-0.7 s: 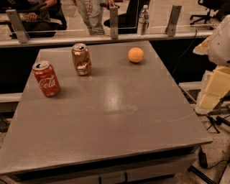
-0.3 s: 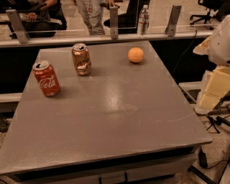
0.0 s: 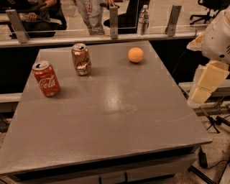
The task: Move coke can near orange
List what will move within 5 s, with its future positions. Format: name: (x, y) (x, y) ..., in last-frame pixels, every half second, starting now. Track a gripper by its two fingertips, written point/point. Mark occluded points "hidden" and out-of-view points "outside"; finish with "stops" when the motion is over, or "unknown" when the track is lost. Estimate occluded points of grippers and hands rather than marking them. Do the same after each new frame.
robot gripper with yellow fingers: (193, 105)/(188, 47) (165, 93)/(166, 42) (139, 86)/(145, 39) (114, 82)/(125, 38) (91, 79)/(105, 38) (70, 83)/(84, 42) (56, 87)/(67, 46) (44, 91)/(53, 51) (34, 95)/(42, 55) (33, 95)/(39, 59) (39, 88)/(43, 67)

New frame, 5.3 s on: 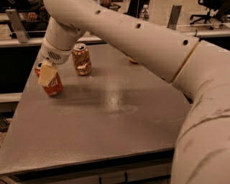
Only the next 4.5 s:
red Coca-Cola can: (49, 78) (61, 71) (73, 63) (93, 61) (106, 57) (112, 54) (113, 52) (115, 52) stops
robot gripper with yellow fingers: (43, 84)/(45, 72) (56, 77)/(59, 64) (68, 69)/(72, 56) (89, 66)/(91, 53) (102, 62)/(105, 50) (108, 58)/(109, 47) (109, 56)/(111, 46) (111, 55)/(112, 45) stops

